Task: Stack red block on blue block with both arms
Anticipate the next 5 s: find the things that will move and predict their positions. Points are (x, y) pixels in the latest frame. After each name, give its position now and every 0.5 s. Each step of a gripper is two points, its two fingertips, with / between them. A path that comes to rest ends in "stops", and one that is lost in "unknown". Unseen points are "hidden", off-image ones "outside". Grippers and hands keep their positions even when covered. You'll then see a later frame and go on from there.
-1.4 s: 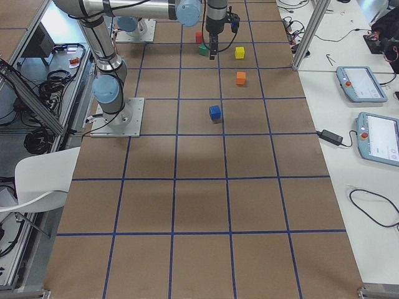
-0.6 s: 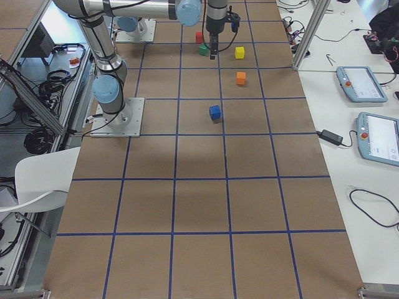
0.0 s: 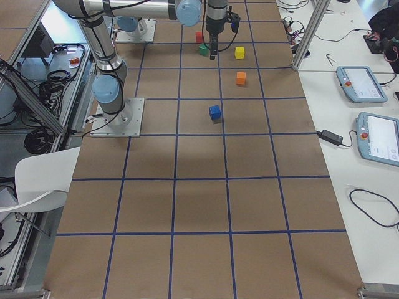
red block: (199, 37) (199, 37) (199, 37) (199, 37) (199, 37) (201, 35) (202, 32) (206, 39) (211, 50) (215, 59) (215, 63)
robot's left gripper: outside outside (204, 2)/(205, 9) (200, 14)/(200, 23) (198, 27)/(198, 35) (199, 31)/(199, 39) (202, 29)/(202, 34) (208, 23)/(210, 28) (214, 43)/(216, 48) (214, 58)/(216, 63) (216, 58)/(217, 65)

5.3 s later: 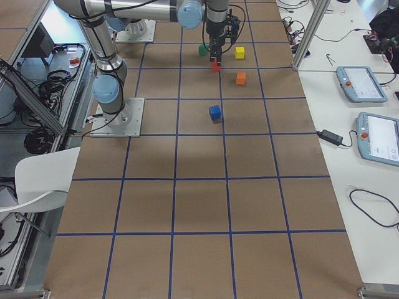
robot's left gripper: (219, 54)/(219, 62) (224, 26)/(224, 34) outside outside outside stops
robot's right gripper: (211, 48)/(212, 61) (217, 50)/(218, 63) (227, 53)/(230, 65) (225, 50)/(227, 61) (221, 51)/(223, 62) (217, 54)/(221, 64) (215, 57)/(218, 67) (212, 58)/(215, 69) (213, 61)/(215, 68) (216, 59)/(218, 65) (220, 59)/(221, 66)

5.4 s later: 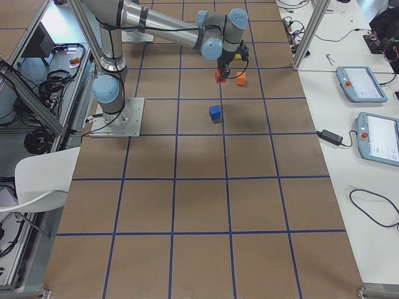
red block: (220, 76) (219, 92) (219, 104) stops
robot's right gripper: (218, 77)/(220, 85) (217, 96)/(220, 104) (217, 101)/(220, 108) (216, 101)/(219, 109) (214, 103)/(217, 110) (215, 103)/(218, 111) (214, 100)/(219, 112) (214, 95)/(220, 108) (214, 74)/(218, 88) (212, 56)/(215, 69) (210, 49)/(212, 61)

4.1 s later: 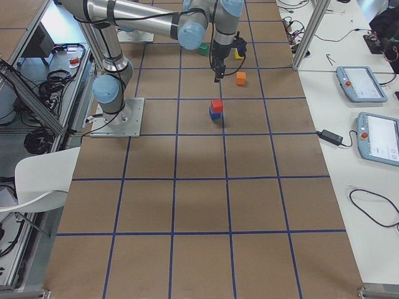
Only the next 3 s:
robot's right gripper: (214, 67)/(217, 81) (212, 53)/(214, 66) (209, 47)/(211, 59) (207, 47)/(210, 59) stops

